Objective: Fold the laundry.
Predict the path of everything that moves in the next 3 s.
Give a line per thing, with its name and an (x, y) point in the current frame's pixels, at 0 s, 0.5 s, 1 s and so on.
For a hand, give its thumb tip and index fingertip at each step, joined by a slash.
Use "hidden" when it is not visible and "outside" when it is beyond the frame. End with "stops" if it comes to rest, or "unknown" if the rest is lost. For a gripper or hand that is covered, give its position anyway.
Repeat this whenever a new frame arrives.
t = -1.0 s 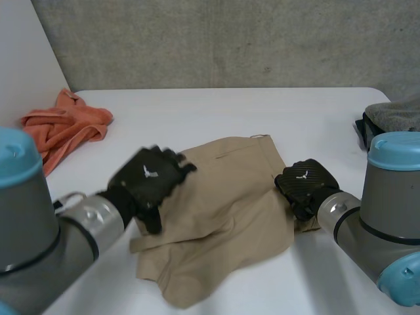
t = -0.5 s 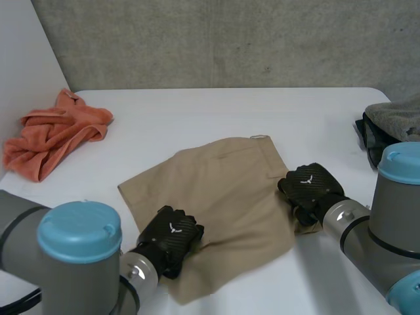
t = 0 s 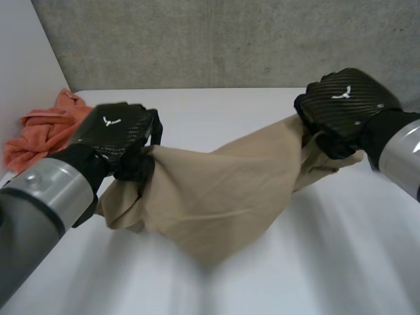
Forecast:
khaki shorts: (220, 189) (209, 192) (205, 193) (207, 193) (200, 173) (203, 162) (198, 75)
left robot hand: (148, 164)/(157, 139) (136, 166)/(148, 123) (145, 183)/(154, 142) (167, 211)/(172, 183) (127, 154)/(132, 131) (123, 119)/(130, 105) (105, 45)/(113, 26)
right robot hand: (318, 140)/(304, 125) (277, 166)/(261, 120) (264, 177)/(250, 131) (270, 178)/(260, 151) (314, 142)/(296, 123) (287, 135)/(277, 116) (285, 63)/(278, 36)

